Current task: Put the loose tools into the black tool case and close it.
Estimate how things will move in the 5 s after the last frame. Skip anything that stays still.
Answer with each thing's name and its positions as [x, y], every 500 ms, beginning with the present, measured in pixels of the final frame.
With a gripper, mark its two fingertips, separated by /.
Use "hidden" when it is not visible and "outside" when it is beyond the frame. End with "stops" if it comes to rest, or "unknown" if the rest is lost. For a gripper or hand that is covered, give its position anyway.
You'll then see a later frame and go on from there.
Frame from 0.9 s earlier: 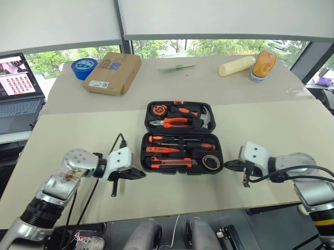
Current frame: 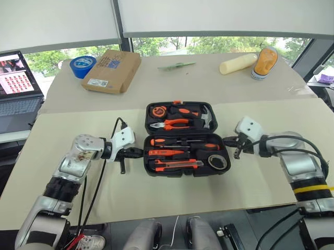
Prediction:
black tool case: [185, 140] [183, 149] [183, 152] [186, 155] [186, 157] [185, 157] [184, 156] [185, 137] [188, 122] [189, 132] [192, 143]
left gripper: [146, 154]/[145, 153] [145, 171]/[145, 169] [142, 159]/[142, 158] [143, 166]/[143, 164] [143, 164]/[141, 162] [149, 135]/[143, 131] [152, 132]/[149, 131] [153, 113]/[151, 112] [154, 101]/[151, 99] [149, 119]/[146, 114] [146, 128]/[141, 119]
right gripper: [220, 141]/[220, 140] [224, 160]/[224, 158] [226, 156]/[226, 155] [225, 157]/[226, 156] [226, 156]/[228, 153] [221, 133]/[230, 126] [212, 127]/[214, 126] [216, 111]/[218, 110] [220, 99]/[221, 97] [225, 114]/[228, 109] [227, 151]/[231, 145]

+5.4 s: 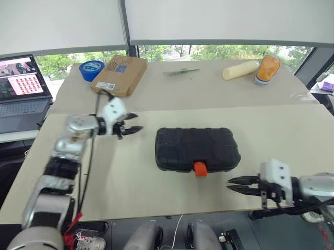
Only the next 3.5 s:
black tool case: [197, 149] [196, 146] [198, 145] [196, 145] [197, 145] [196, 145] [195, 144] [191, 143]
left gripper: [144, 127]/[138, 116] [161, 132]/[161, 131] [184, 131]/[184, 130] [194, 140]/[194, 139] [195, 143]/[194, 141] [195, 145]/[195, 144] [195, 145]/[194, 144] [184, 147]/[183, 142]
right gripper: [226, 186]/[228, 181] [215, 164]/[216, 162] [239, 153]/[239, 152] [233, 153]/[234, 152] [223, 158]/[224, 157] [215, 161]/[216, 160] [215, 155]/[216, 153] [222, 153]/[226, 145]

